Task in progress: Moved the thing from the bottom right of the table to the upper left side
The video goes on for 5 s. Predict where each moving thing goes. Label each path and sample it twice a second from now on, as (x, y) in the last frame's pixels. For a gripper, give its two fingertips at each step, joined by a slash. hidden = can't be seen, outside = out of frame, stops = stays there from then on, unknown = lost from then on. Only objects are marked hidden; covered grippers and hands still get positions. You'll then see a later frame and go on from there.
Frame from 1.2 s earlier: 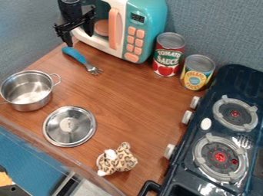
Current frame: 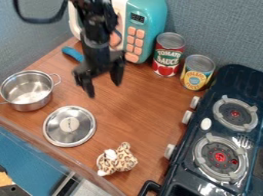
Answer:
leopard plush toy: (117, 160) (117, 160) (117, 160) (112, 146) (111, 140) (108, 140) (106, 140) (108, 138) (111, 141) (117, 137) (125, 101)
black robot gripper: (92, 97)/(118, 85) (103, 145)/(137, 132) (116, 171)/(150, 159) (124, 167)/(148, 161) (128, 158)/(136, 156) (114, 157)/(139, 151) (98, 151)/(131, 142) (94, 145)/(118, 136) (98, 146)/(118, 138) (104, 139)/(122, 132) (112, 105)/(128, 98)

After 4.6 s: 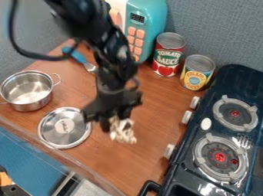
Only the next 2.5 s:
leopard plush toy: (121, 129) (127, 94) (123, 81) (120, 80) (116, 80) (114, 81)
black robot gripper: (106, 131)/(125, 124) (113, 99)/(129, 92) (112, 86)/(126, 80) (108, 85)/(124, 78) (103, 85)/(123, 78) (96, 73)/(119, 64)

